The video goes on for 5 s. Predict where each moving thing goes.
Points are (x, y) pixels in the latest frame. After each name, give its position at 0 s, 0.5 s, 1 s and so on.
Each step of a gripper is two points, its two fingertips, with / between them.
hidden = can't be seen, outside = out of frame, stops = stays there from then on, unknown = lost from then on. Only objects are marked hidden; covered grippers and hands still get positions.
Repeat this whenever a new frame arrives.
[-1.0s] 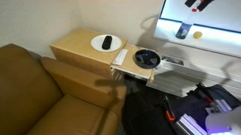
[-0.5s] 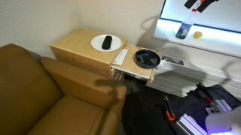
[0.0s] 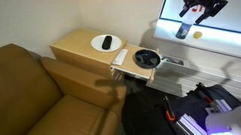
gripper: (196, 22)/(182, 16) (190, 24)/(174, 15) (178, 47)/(162, 40) (170, 52)/(156, 46) (166, 56)/(153, 50) (161, 54)/(150, 48) (161, 58)/(151, 51) (153, 58)/(144, 52) (151, 59)/(143, 52) (150, 61)/(142, 55) (147, 61)/(143, 57)

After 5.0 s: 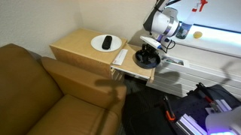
black and grey sock: (147, 59) (148, 57) (160, 45) (170, 36) (192, 35) (214, 34) (226, 35) (223, 39) (220, 43) (215, 42) (214, 42)
gripper: (147, 61)/(143, 57) (147, 56)/(147, 56) (164, 41)/(163, 41) (172, 32)/(171, 31) (208, 31)/(207, 30) (222, 31)/(222, 29) (236, 33)/(236, 32) (229, 35)/(230, 34) (221, 42)/(222, 42) (215, 42)/(217, 42) (222, 36)/(230, 34)

